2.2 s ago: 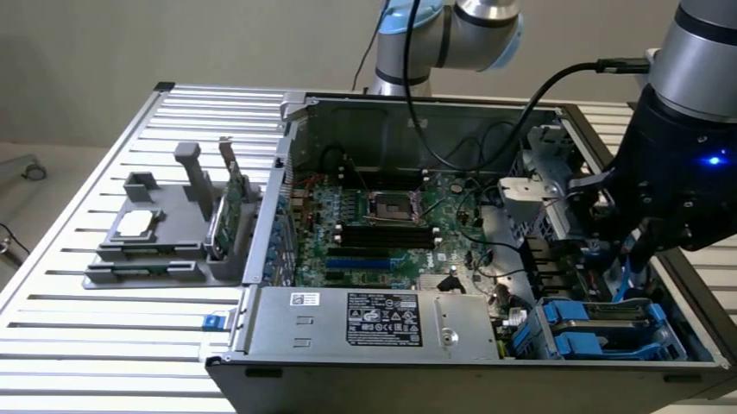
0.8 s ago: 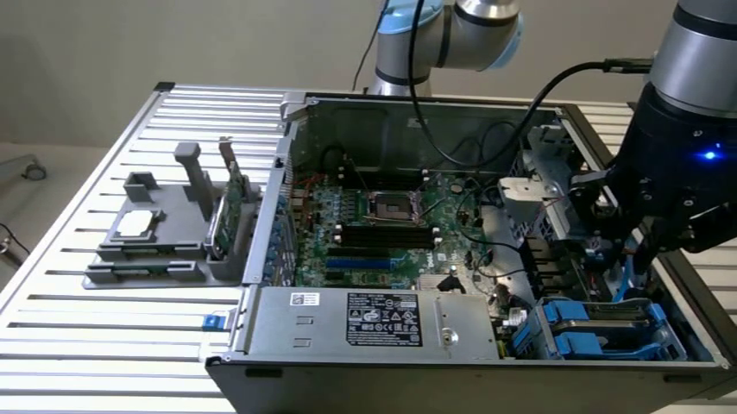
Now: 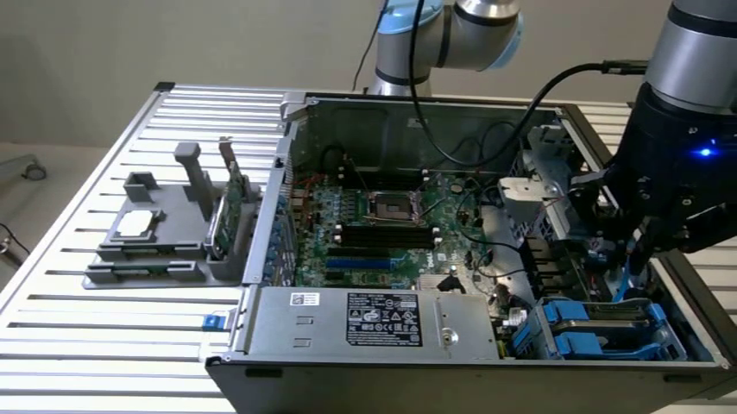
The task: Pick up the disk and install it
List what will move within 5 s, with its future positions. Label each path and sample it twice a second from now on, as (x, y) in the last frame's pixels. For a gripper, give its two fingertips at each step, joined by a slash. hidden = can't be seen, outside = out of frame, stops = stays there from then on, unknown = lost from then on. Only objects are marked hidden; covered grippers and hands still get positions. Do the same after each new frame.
gripper: (635, 268)/(611, 263) (628, 268)/(619, 266) (628, 268)/(619, 266) (627, 266)/(619, 264) (628, 264)/(619, 262) (628, 264)/(619, 262) (631, 269)/(622, 267) (635, 277)/(626, 275) (634, 282)/(625, 280) (628, 283)/(619, 281) (624, 284)/(614, 282)

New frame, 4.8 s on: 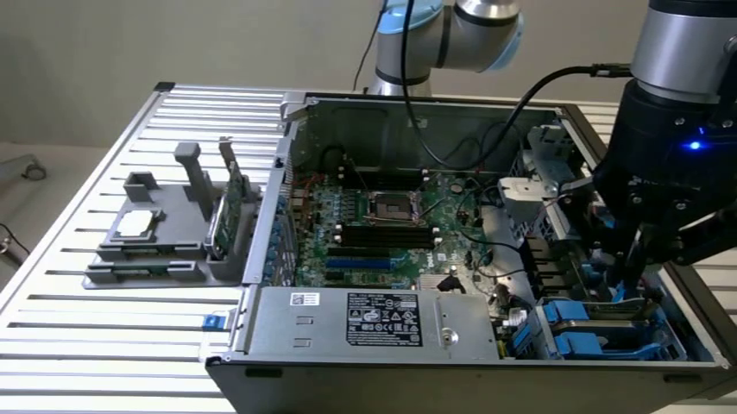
gripper: (624, 283)/(615, 281) (622, 286)/(613, 284) (621, 289)/(612, 287) (619, 291)/(610, 289) (629, 294)/(598, 287) (632, 295)/(597, 287) (643, 296)/(606, 287) (653, 300)/(617, 292) (659, 309)/(622, 300) (660, 314)/(623, 304) (659, 316)/(621, 305)

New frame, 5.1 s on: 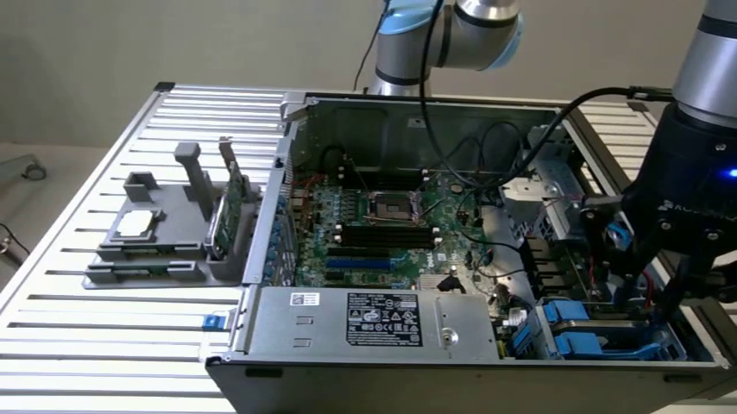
gripper: (658, 316)/(621, 305) (656, 318)/(619, 305) (654, 320)/(617, 306) (651, 322)/(615, 306) (651, 322)/(615, 306) (656, 321)/(619, 305) (662, 320)/(626, 304) (669, 319)/(633, 303) (674, 318)/(637, 302) (679, 319)/(642, 303) (681, 324)/(644, 307)

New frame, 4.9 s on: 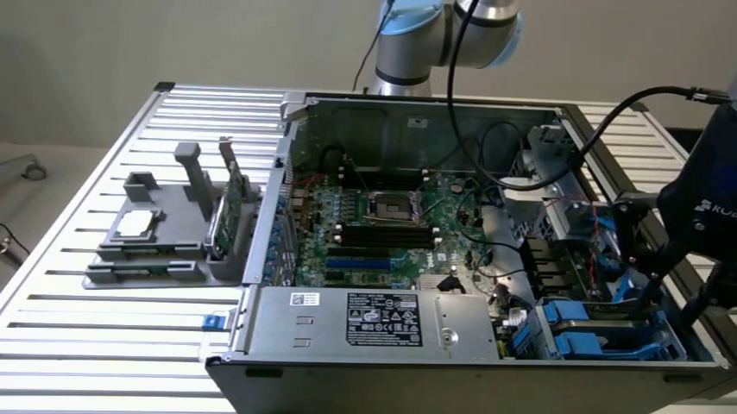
gripper: (681, 323)/(643, 306) (684, 331)/(647, 313) (682, 332)/(645, 313) (677, 330)/(640, 311) (672, 328)/(636, 308) (668, 327)/(634, 306) (664, 328)/(631, 305) (659, 329)/(628, 305) (654, 330)/(625, 305) (649, 330)/(622, 305) (644, 331)/(619, 305)

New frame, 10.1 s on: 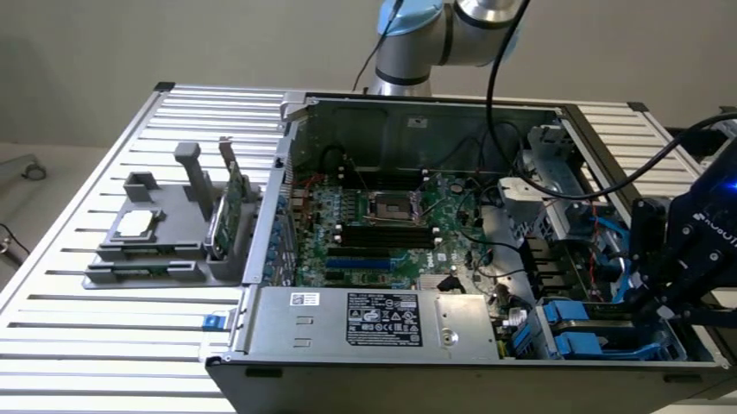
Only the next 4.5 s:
gripper: (641, 319)/(635, 311) (638, 320)/(632, 312) (631, 320)/(625, 312) (629, 320)/(623, 311) (626, 318)/(621, 310) (623, 314)/(617, 306) (620, 308)/(614, 300) (625, 305)/(619, 297) (635, 305)/(629, 297) (636, 305)/(630, 297)

